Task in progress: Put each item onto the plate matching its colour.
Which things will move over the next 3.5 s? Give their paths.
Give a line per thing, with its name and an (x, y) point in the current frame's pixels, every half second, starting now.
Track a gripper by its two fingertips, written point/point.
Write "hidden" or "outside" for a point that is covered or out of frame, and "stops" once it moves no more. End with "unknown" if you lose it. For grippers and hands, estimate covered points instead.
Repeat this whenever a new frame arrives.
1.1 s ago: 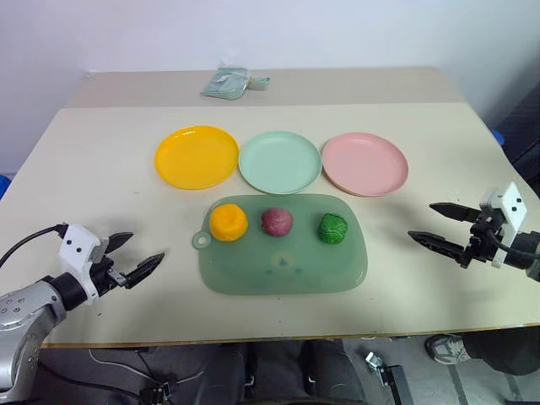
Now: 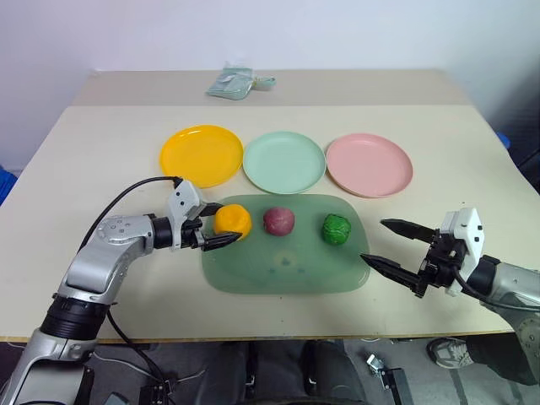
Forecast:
yellow-orange toy fruit: (232, 222) (191, 159) (182, 151) (179, 152) stops
reddish-purple round fruit: (278, 221) (283, 220) (281, 219) (287, 209) (344, 173) (372, 181) hidden (372, 181)
green toy cabbage: (336, 229) (340, 230) (340, 230) hidden (334, 229) (338, 230) (310, 189) (268, 168)
left gripper: (224, 205)/(242, 234) (177, 152)/(204, 164) (181, 162)/(204, 169) (227, 223)/(242, 261) (237, 231)/(252, 269) (243, 234)/(258, 273) (231, 214)/(251, 249) (190, 197)/(220, 221)
right gripper: (380, 221)/(359, 255) (363, 202)/(342, 236) (312, 194)/(293, 226) (295, 199)/(285, 222) (351, 167)/(336, 180) (353, 185)/(334, 219) (321, 179)/(306, 198) (292, 143)/(267, 173)

